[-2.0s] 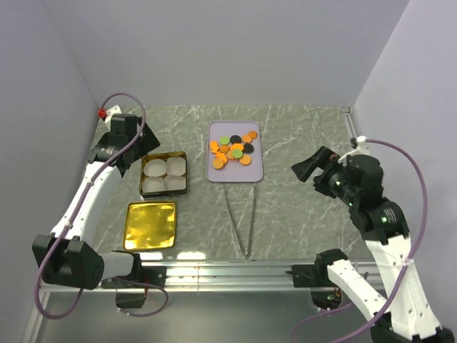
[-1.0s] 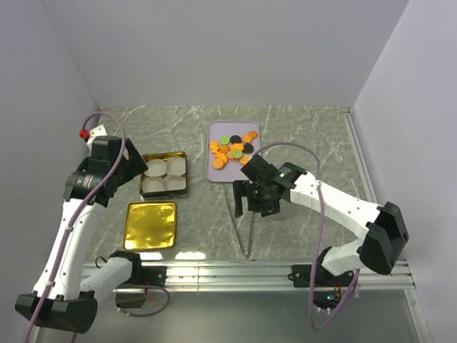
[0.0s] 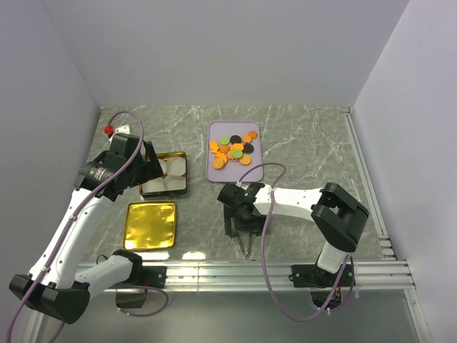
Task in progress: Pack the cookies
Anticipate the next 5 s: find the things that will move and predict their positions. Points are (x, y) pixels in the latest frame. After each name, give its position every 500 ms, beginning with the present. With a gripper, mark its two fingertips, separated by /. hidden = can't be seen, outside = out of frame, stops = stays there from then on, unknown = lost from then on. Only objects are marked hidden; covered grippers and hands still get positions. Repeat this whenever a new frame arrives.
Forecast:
metal tongs: (241, 218) (242, 218) (248, 205) (253, 182) (251, 152) (245, 153) (243, 154) (242, 154) (241, 158) (241, 157) (225, 156)
robot's left gripper: (131, 180)/(158, 171) (129, 180)/(156, 170) (129, 179)/(155, 169) (135, 177)/(161, 166) (135, 176)/(161, 165) (135, 176)/(161, 165) (135, 175)/(161, 165) (136, 175)/(161, 165) (135, 175)/(161, 165) (135, 174)/(161, 164) (126, 168)/(152, 156)
robot's right gripper: (232, 235)/(255, 234) (233, 226)/(252, 226) (241, 217)/(258, 217) (250, 194)/(268, 195) (246, 165)/(261, 166) (236, 163)/(249, 163) (239, 162)/(252, 162) (237, 163)/(249, 163) (238, 166)/(247, 166) (239, 164)/(247, 164) (228, 159)/(236, 159)

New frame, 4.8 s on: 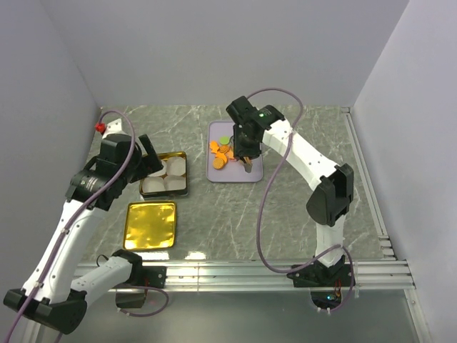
metal tongs: (242, 154) (206, 158) (176, 164) (169, 168) (169, 167) (180, 166) (206, 168) (231, 170) (230, 172) (228, 172) (232, 170)
green round cookie: hidden hidden (161, 158) (152, 164) (154, 169) (155, 172) stops
robot's left gripper: (133, 171)/(159, 160) (119, 172)/(143, 162) (119, 175)/(141, 169) (111, 184)/(133, 179) (113, 181)/(137, 176) (115, 177)/(140, 171) (117, 174)/(143, 168) (116, 170)/(144, 166) (115, 170)/(144, 166) (111, 170)/(141, 166) (110, 171)/(139, 166)
robot's right gripper: (239, 159)/(247, 159) (197, 161)/(205, 161) (173, 172)/(180, 172) (167, 175)/(174, 175) (167, 173)/(179, 174) (172, 158)/(183, 159) (215, 151)/(227, 151) (229, 174)/(241, 175) (228, 178)/(239, 179) (225, 177)/(233, 178) (228, 176)/(235, 177)

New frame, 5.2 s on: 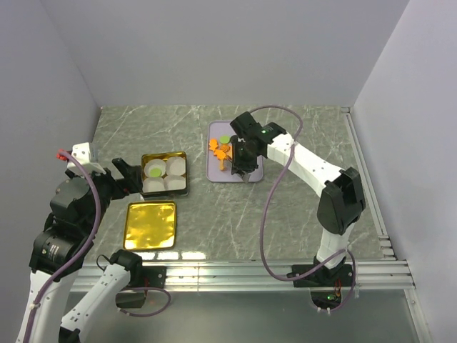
metal tongs: (235, 169) (229, 145) (200, 153) (196, 164) (191, 167) (192, 162) (204, 152) (238, 160) (240, 171) (232, 164) (229, 164)
orange round cookie: (222, 165) (211, 136) (180, 146) (178, 163) (174, 166) (175, 166) stops
robot's left gripper: (110, 171)/(139, 166) (112, 171)/(141, 165) (114, 171)/(141, 165) (111, 175)/(139, 169) (108, 177)/(136, 170) (105, 177)/(133, 170) (111, 178)/(138, 171) (117, 180)/(143, 172) stops
robot's right gripper: (234, 173)/(239, 173) (231, 154)/(235, 155) (199, 157)/(204, 157) (194, 170)/(198, 169) (189, 173)/(194, 173) (187, 172)/(198, 171) (201, 151)/(213, 150) (238, 170)/(251, 169) (239, 176)/(251, 175) (229, 168)/(241, 166) (227, 170)/(238, 168)

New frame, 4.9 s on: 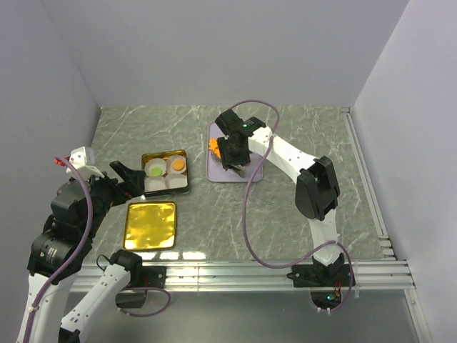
metal tongs: (229, 164) (230, 165) (220, 166) (203, 167) (186, 171) (176, 184) (170, 186) (168, 186) (181, 174) (224, 164) (236, 162)
orange fish-shaped cookie: (217, 152) (219, 152) (207, 153) (186, 154) (167, 161) (158, 178) (154, 183) stops
robot's left gripper: (117, 179)/(143, 171) (114, 179)/(141, 171) (115, 178)/(142, 170) (117, 177)/(144, 170) (118, 178)/(144, 171) (118, 178)/(144, 171) (116, 181)/(142, 173) (116, 180)/(143, 173) (116, 179)/(143, 172) (116, 175)/(143, 167) (93, 109)/(118, 98)
robot's right gripper: (227, 169)/(238, 167) (230, 171)/(237, 169) (229, 163)/(236, 162) (203, 171)/(210, 168) (185, 176)/(192, 173) (175, 191)/(182, 188) (171, 193)/(178, 190) (170, 192)/(180, 188) (178, 179)/(188, 174) (226, 167)/(237, 165) (237, 164)/(248, 162)

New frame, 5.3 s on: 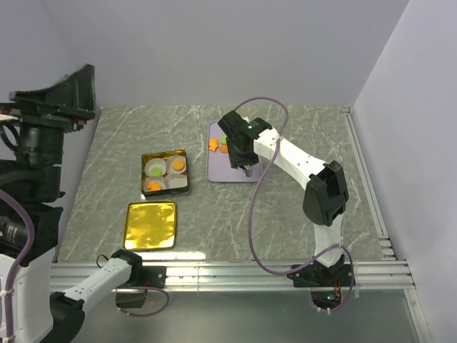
metal tongs: (239, 161) (237, 162) (233, 166) (232, 171) (231, 175) (229, 176) (227, 175) (225, 171) (224, 165) (216, 164) (204, 169)
orange flower-shaped cookie: hidden (229, 160) hidden hidden hidden hidden hidden hidden (216, 142) (206, 143) (189, 149)
robot's left gripper: (71, 75)/(90, 63) (27, 27)/(32, 13) outside outside outside outside outside outside (58, 118)/(77, 98) (93, 160)/(118, 144) (105, 174)/(131, 161)
robot's right gripper: (238, 167)/(249, 165) (236, 167)/(246, 165) (230, 175)/(241, 173) (230, 182)/(241, 179) (229, 185)/(239, 184) (227, 186)/(237, 185) (225, 186)/(234, 185) (223, 179)/(231, 179) (222, 169)/(230, 169) (219, 167)/(227, 166) (201, 174)/(209, 172)

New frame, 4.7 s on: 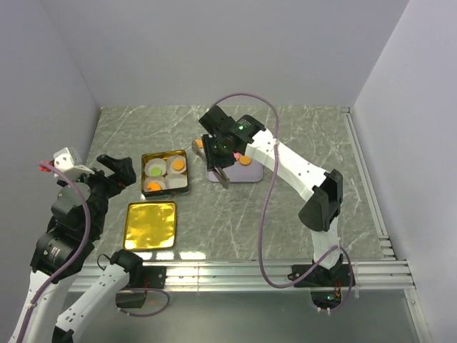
metal tongs: (211, 165) (199, 172) (191, 191) (191, 194) (191, 194) (190, 189) (253, 148) (290, 165) (291, 184) (295, 180) (295, 180)
orange flower-shaped cookie: (199, 144) (181, 154) (174, 177) (175, 178) (178, 182) stops
robot's left gripper: (103, 170)/(129, 157) (106, 176)/(132, 162) (106, 177)/(132, 164) (105, 179)/(131, 166) (104, 181)/(130, 168) (104, 181)/(131, 168) (108, 184)/(134, 171) (120, 188)/(145, 175) (130, 196)/(155, 184) (150, 219)/(174, 208) (164, 228)/(183, 221)
robot's right gripper: (210, 169)/(218, 168) (199, 178)/(206, 175) (192, 197)/(200, 194) (192, 200)/(199, 197) (191, 201)/(202, 196) (191, 196)/(202, 192) (246, 154)/(258, 155) (284, 171)/(294, 174) (284, 187)/(294, 191) (286, 182)/(304, 187) (277, 170)/(297, 175)

